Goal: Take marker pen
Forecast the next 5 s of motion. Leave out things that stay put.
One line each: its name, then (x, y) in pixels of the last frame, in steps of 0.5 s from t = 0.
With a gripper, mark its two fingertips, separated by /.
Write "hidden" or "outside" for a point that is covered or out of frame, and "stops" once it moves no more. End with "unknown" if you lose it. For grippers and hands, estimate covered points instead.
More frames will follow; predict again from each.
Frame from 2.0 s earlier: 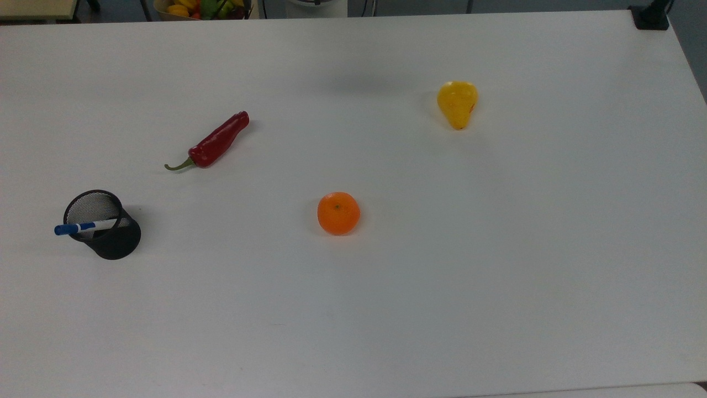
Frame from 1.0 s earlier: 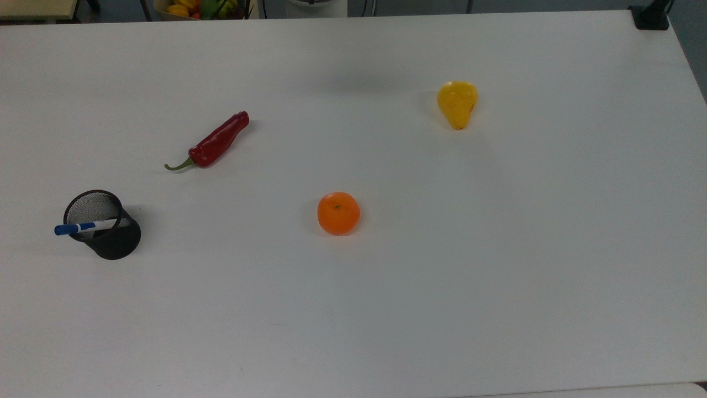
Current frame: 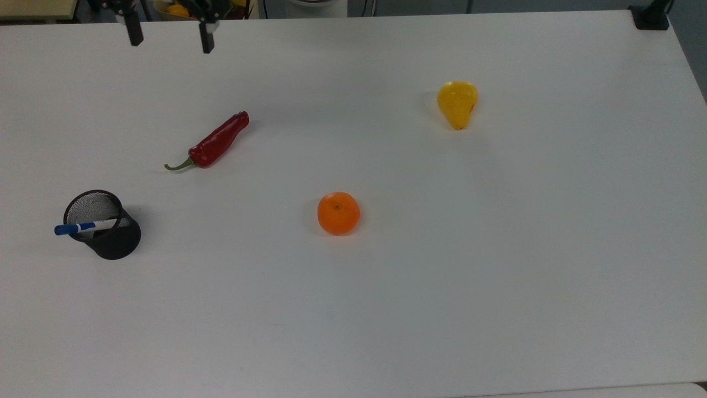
gripper: (142, 43)/(207, 50) (78, 77)/(141, 91) (44, 111)/(103, 131) (37, 154)/(91, 177) (29, 182)/(76, 206) (29, 201)/(70, 222) (39, 212)/(75, 231) (46, 219)/(80, 238) (50, 223)/(83, 240) (49, 225)/(82, 242) (47, 233)/(73, 247)

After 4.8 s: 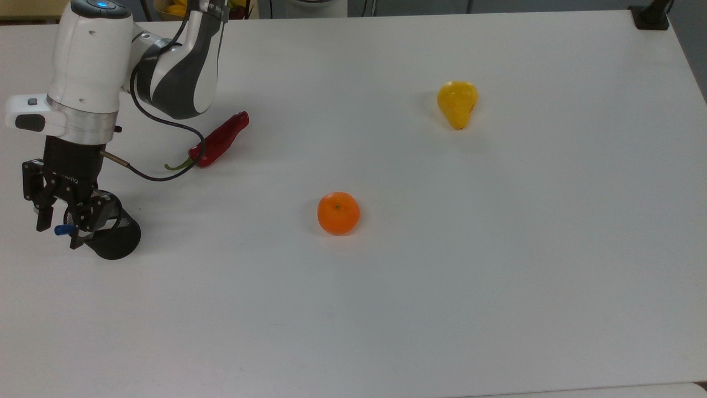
blue and white marker pen: (93, 226) (91, 226) (89, 224) (74, 218) (42, 189) (49, 150) (116, 110) (196, 65) (273, 36) (318, 42) (329, 66)
gripper: (43, 230)/(74, 246) (48, 234)/(73, 247) (55, 240)/(64, 244) (45, 236)/(55, 241) outside/(5, 207) outside (64, 133)/(74, 137) (178, 86)/(189, 88) (259, 73)/(270, 73) (311, 82)/(322, 82) (325, 105)/(335, 105)

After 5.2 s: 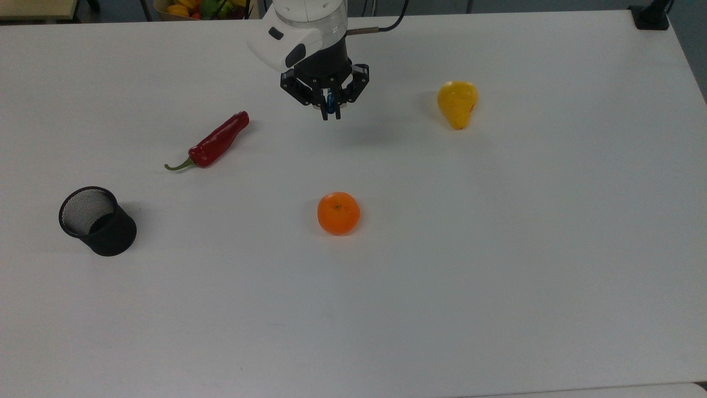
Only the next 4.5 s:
blue and white marker pen: (333, 75) (341, 94) (350, 116) (360, 130) (361, 133) (365, 146) stops
gripper: (327, 116)/(337, 116) (337, 136)/(347, 136) (344, 155)/(354, 155) (358, 168)/(367, 168) (357, 170)/(367, 170) (340, 166)/(383, 166) (333, 161)/(381, 162) (292, 92)/(344, 100) (264, 17)/(319, 31) outside

